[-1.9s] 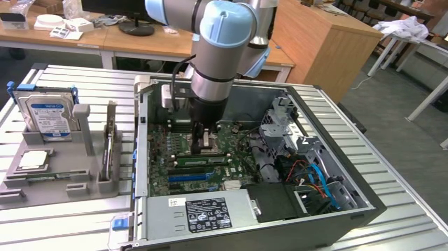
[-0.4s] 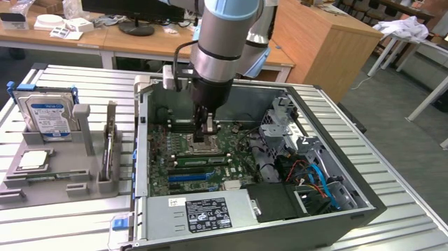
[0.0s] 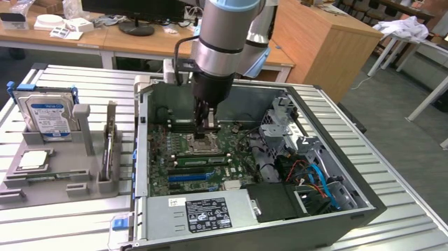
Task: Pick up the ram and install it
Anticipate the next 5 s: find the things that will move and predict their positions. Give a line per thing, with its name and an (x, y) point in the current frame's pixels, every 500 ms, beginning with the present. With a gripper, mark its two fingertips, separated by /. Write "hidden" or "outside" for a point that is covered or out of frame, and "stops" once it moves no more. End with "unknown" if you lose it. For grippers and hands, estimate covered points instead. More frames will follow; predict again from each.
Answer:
gripper: (198, 137)/(198, 137) (199, 133)/(199, 133) (200, 129)/(200, 129) (200, 126)/(200, 127) (200, 125)/(201, 125) (200, 125)/(201, 125) (202, 125)/(202, 125) (205, 125)/(205, 125) (208, 125)/(208, 125) (211, 125)/(211, 125) (214, 125)/(214, 125)

